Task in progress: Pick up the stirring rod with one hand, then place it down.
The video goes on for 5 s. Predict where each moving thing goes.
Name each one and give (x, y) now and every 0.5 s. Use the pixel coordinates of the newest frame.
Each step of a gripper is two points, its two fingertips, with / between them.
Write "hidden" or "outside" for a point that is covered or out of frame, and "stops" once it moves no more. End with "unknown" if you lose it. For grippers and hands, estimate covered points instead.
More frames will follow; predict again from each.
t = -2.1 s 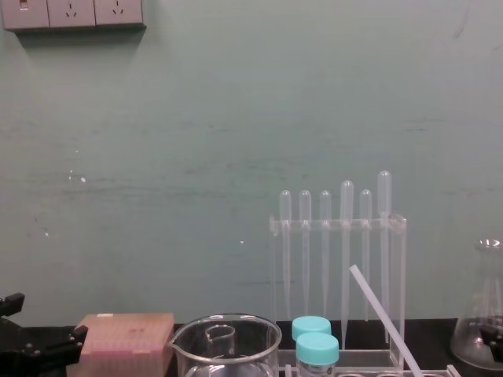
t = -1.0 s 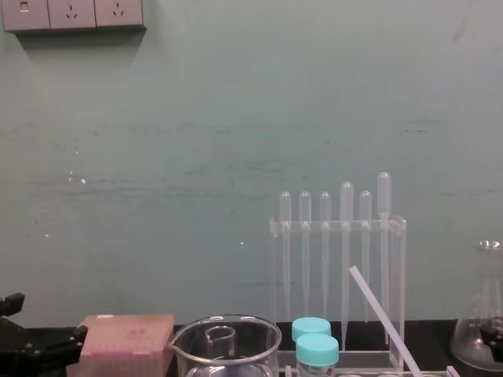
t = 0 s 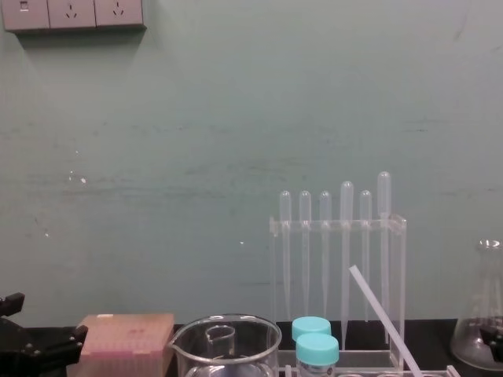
white stirring rod: (387, 324) (387, 324) (387, 324) (387, 324) (387, 324) (387, 324) (387, 324) (387, 324) (395, 322) (407, 297) (427, 232)
right black gripper: (483, 334)/(501, 324) (487, 318)/(501, 308) (469, 306)/(486, 296) (418, 300)/(445, 290) (367, 294)/(404, 284) (352, 314)/(390, 307) (351, 318)/(388, 311) (357, 317)/(382, 311) (370, 316)/(380, 313) (376, 266)/(385, 263) (398, 181)/(409, 174)

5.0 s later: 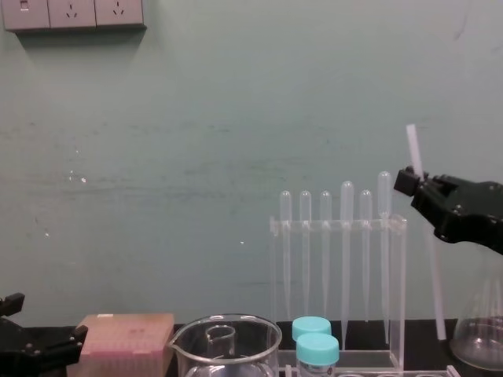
white stirring rod: (427, 232) (436, 241) (444, 251) stops
right black gripper: (398, 181)/(409, 174) (408, 190)/(418, 184) (417, 199)/(428, 193) stops

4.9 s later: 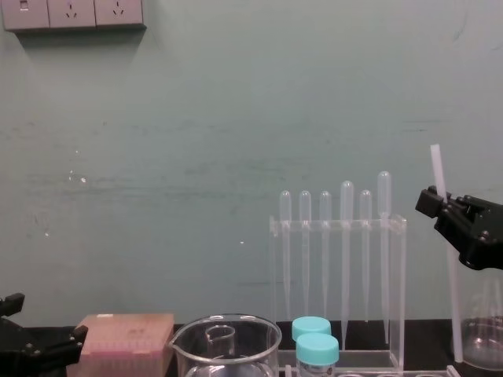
white stirring rod: (447, 253) (442, 258) (424, 275) (411, 293) (401, 308) (399, 313) (391, 320) stops
right black gripper: (419, 201)/(430, 195) (411, 202)/(422, 195) (391, 231)/(402, 224) (381, 265)/(390, 258) (372, 294)/(381, 287) (370, 301)/(379, 293) (364, 302)/(378, 288) (356, 309)/(381, 284) (386, 223)/(423, 196) (451, 282)/(489, 263) (463, 287)/(501, 271)

